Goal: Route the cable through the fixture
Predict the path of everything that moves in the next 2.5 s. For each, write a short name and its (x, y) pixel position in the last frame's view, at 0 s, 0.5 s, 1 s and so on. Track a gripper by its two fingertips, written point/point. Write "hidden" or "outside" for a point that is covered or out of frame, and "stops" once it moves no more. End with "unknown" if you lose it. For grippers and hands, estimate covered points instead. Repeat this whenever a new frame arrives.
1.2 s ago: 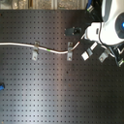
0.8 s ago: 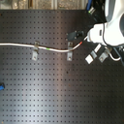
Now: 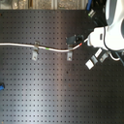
robot gripper: (93, 38)/(93, 40) (96, 41)/(95, 43) (98, 42)/(98, 44) (102, 40)/(101, 42) (100, 36)/(99, 39) (97, 33)/(97, 36)

